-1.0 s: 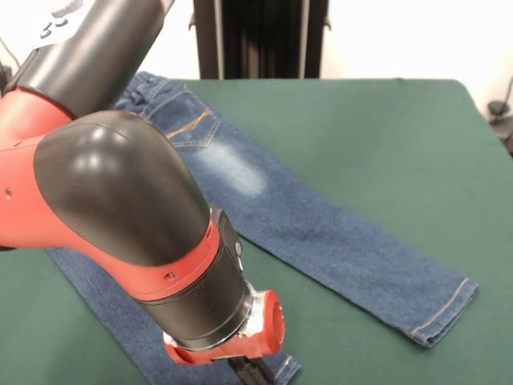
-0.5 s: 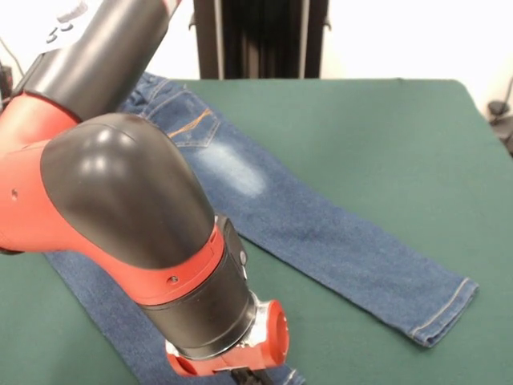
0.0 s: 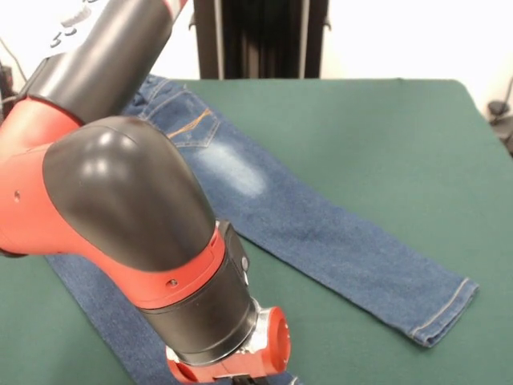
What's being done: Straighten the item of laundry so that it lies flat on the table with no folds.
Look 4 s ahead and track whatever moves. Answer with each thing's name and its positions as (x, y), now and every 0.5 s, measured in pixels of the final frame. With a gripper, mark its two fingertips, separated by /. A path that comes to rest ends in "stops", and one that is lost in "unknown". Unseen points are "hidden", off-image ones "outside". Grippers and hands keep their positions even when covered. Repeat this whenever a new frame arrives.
black two-finger gripper: outside outside outside outside outside outside (336, 345)/(360, 341) (337, 255)/(357, 253) (305, 229)/(325, 226)

